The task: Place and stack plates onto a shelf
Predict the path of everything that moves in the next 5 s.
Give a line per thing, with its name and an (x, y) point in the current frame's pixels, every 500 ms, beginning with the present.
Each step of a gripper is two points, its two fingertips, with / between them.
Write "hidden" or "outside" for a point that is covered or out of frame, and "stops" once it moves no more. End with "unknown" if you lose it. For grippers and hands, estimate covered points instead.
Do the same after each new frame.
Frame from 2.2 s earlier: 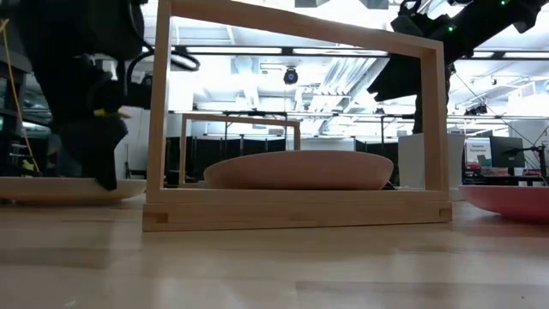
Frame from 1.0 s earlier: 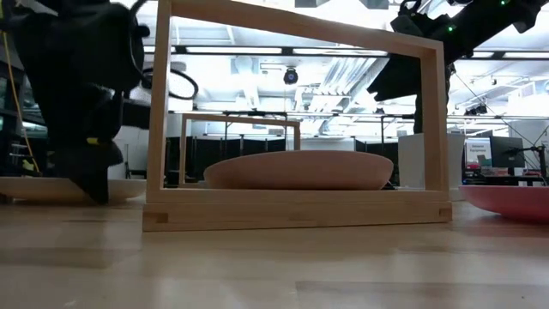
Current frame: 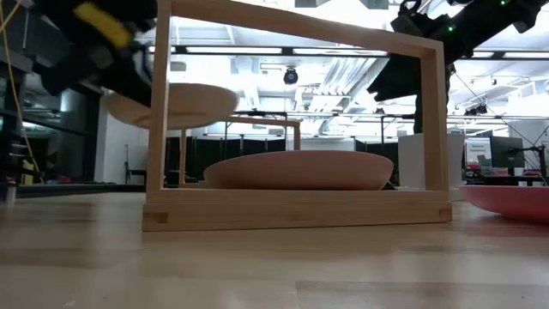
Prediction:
beige plate: (170, 106) (223, 152) (245, 155) (255, 168) (260, 177) stops
robot's left gripper: (165, 105)/(164, 105) (207, 151)/(207, 151) (228, 152)/(228, 152) (233, 148)/(229, 154) (229, 117)/(225, 123) (199, 45)/(198, 39) (195, 47)/(193, 41) (194, 47)/(193, 42) (194, 48)/(193, 42) (193, 54)/(191, 49) (193, 54)/(191, 49)
robot's right gripper: (368, 91)/(374, 98) (368, 91)/(374, 98) (368, 91)/(374, 98) (368, 91)/(374, 98) (369, 92)/(374, 99) (376, 99)/(381, 107) (497, 160)/(505, 164) (499, 187)/(505, 187) (494, 188)/(498, 188) (539, 158)/(547, 160) outside

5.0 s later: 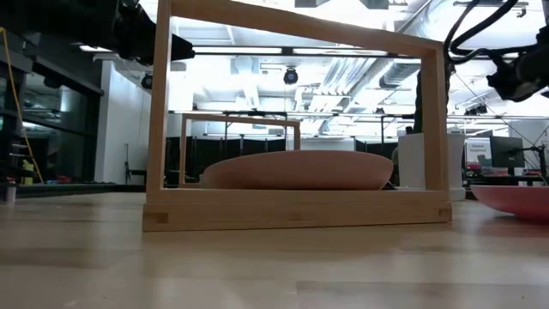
dark pink plate: (540, 202) (540, 202) (507, 201) (489, 200) (489, 200) (489, 200) (486, 183) (472, 186) (476, 200) (473, 200) (436, 181)
large peach plate: (298, 171) (298, 171) (293, 171) (286, 171) stops
wooden shelf: (287, 137) (287, 137) (282, 137) (274, 136) stops
robot's right gripper: outside outside (483, 205)/(490, 200) (486, 171)/(494, 166) (493, 153)/(506, 149) (490, 168)/(502, 164) (494, 192)/(507, 191) (479, 186)/(491, 186) (478, 177)/(490, 177) (485, 195)/(497, 195) (480, 191)/(480, 191)

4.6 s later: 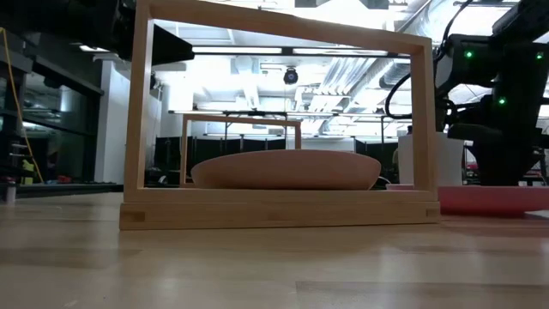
dark pink plate: (473, 200) (426, 176) (380, 153) (339, 135) (319, 142) (299, 148) (280, 157) stops
robot's left gripper: (193, 55)/(191, 50) (193, 53)/(191, 49) (193, 53)/(191, 49) (194, 52)/(192, 48) (194, 53)/(191, 49) (194, 51)/(192, 46) (194, 51)/(192, 46) (194, 51)/(192, 47) (192, 56)/(189, 49) (191, 56)/(186, 48) (155, 65)/(146, 53)
robot's right gripper: (485, 195)/(496, 195) (472, 183)/(473, 183) (424, 122)/(424, 122) (363, 119)/(363, 119) (336, 130)/(336, 130) (331, 145)/(331, 145) (330, 137)/(334, 145) (349, 86)/(351, 103) (390, 95)/(390, 109) (409, 146)/(416, 149) (374, 83)/(377, 93)

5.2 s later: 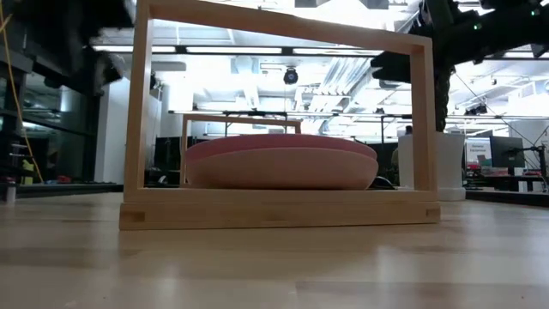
pale gray plate: hidden hidden hidden hidden hidden (227, 103) (244, 122) (257, 135) (258, 143) hidden hidden
robot's left gripper: (96, 91)/(78, 72) outside outside outside (122, 99)/(122, 99) (202, 86)/(202, 86) (206, 129)/(206, 129) (209, 145)/(209, 145) (215, 146)/(217, 145) (214, 147)/(220, 145) (222, 134)/(230, 131)
robot's right gripper: (371, 64)/(373, 74) (371, 66)/(372, 77) (370, 70)/(372, 80) (370, 70)/(372, 80) (370, 70)/(372, 80) (371, 71)/(372, 81) (372, 76)/(373, 85) stops

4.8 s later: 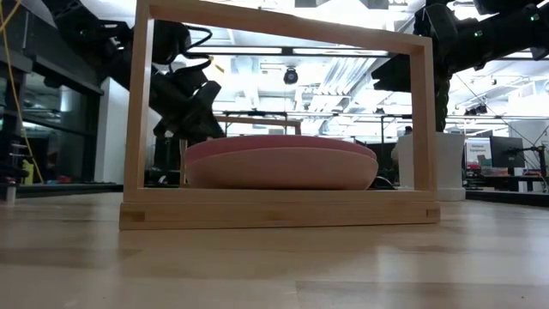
light pink plate: hidden hidden hidden hidden hidden hidden hidden hidden (528, 17) hidden (279, 41)
robot's left gripper: (215, 143)/(223, 140) (227, 125)/(235, 123) (219, 83)/(226, 79) (191, 56)/(191, 45) stops
robot's right gripper: (372, 76)/(373, 85) (372, 76)/(374, 86) (373, 80)/(375, 89) (368, 43)/(367, 59) (484, 92)/(484, 113) outside outside outside outside outside (319, 37)/(319, 37)

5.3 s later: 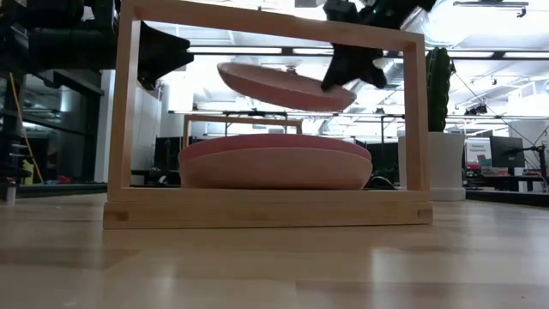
light pink plate: (287, 88) (271, 120) (274, 119) (279, 131) (284, 142) hidden hidden hidden hidden hidden hidden
robot's left gripper: (193, 57)/(190, 46) (193, 57)/(190, 46) (193, 57)/(190, 46) (193, 58)/(190, 47) (193, 58)/(190, 47) (193, 59)/(190, 48) (193, 60)/(190, 49) (193, 61)/(190, 50) (182, 59)/(181, 55) (148, 75)/(148, 75) (143, 65)/(143, 65)
robot's right gripper: (324, 88)/(324, 88) (315, 123)/(315, 123) (317, 122)/(317, 122) (319, 121)/(319, 121) (318, 117)/(323, 127) (324, 110)/(330, 126) (328, 68)/(332, 83) (383, 127)/(386, 132) (374, 94)/(374, 95) (366, 81)/(366, 81) (386, 82)/(386, 82)

